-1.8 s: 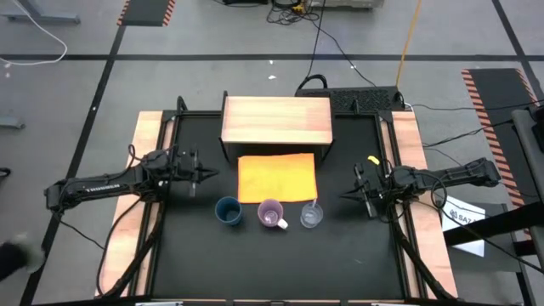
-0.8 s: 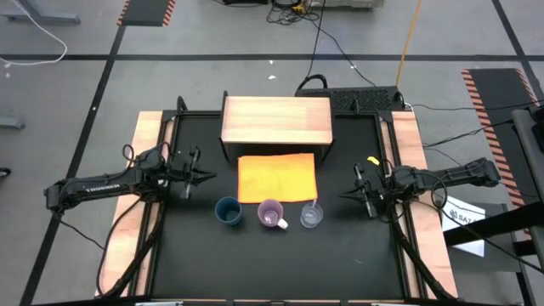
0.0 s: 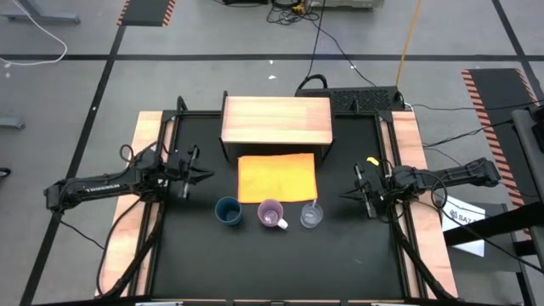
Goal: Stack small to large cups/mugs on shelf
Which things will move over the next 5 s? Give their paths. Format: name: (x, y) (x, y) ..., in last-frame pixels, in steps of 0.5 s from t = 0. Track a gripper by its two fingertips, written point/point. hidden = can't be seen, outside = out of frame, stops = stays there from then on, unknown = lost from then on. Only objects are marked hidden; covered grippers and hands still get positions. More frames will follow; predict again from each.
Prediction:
left gripper: (215, 174)/(215, 173) (210, 170)/(210, 169) (208, 168)/(208, 166) (209, 170)/(209, 168) (212, 175)/(212, 173) (218, 178)/(218, 176) (225, 178)/(225, 176) (230, 179)/(230, 177) (233, 179)/(233, 177) (232, 180)/(232, 179) (231, 186)/(231, 184)

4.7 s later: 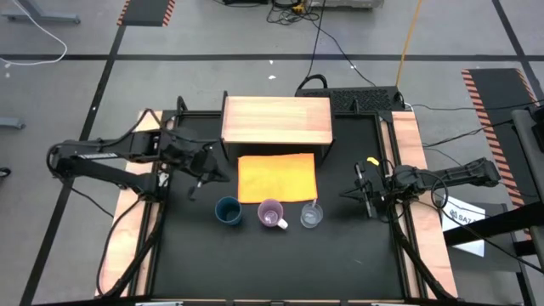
left gripper: (230, 181)/(230, 179) (231, 190)/(232, 188) (226, 193)/(227, 192) (223, 195)/(224, 195) (222, 197)/(223, 196) (221, 198)/(223, 197) (218, 201)/(226, 193) (221, 206)/(235, 195) (223, 207)/(237, 196) (225, 208)/(238, 197) (225, 211)/(238, 200)

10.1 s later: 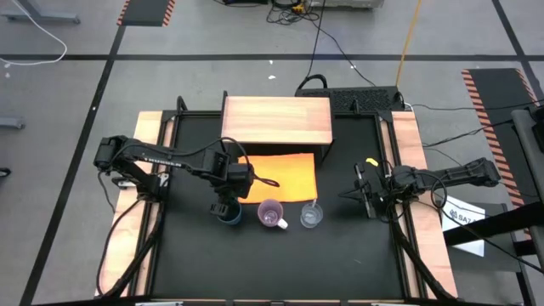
blue cup: (229, 211) (229, 211) (229, 211) (230, 212) (231, 213) (230, 207) (227, 198) (209, 184) (197, 179) (184, 173) (179, 173)
left gripper: (231, 205)/(235, 201) (232, 204)/(235, 202) (232, 204)/(235, 202) (233, 205)/(235, 203) (233, 205)/(235, 203) (231, 198)/(234, 196) (229, 188)/(231, 186) (212, 174)/(214, 173) (197, 168)/(199, 166) (182, 161)/(183, 159) (174, 161)/(176, 158)

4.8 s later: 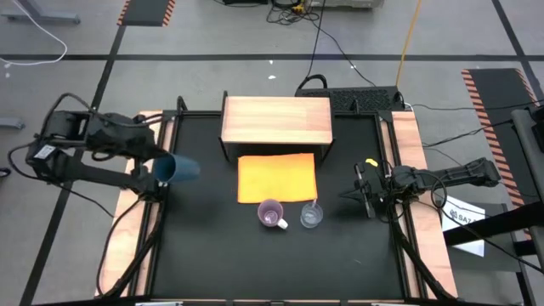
blue cup: (177, 169) (181, 179) (185, 184) (196, 188) (210, 184) (214, 180) (218, 176) (224, 171) (227, 166) (233, 168) (235, 167)
left gripper: (173, 157)/(174, 155) (176, 167)/(178, 164) (180, 173)/(182, 170) (190, 176)/(190, 173) (201, 173)/(202, 171) (204, 170)/(205, 168) (207, 167)/(208, 165) (213, 163)/(213, 160) (215, 158)/(215, 156) (221, 161)/(221, 158) (223, 160)/(223, 157)

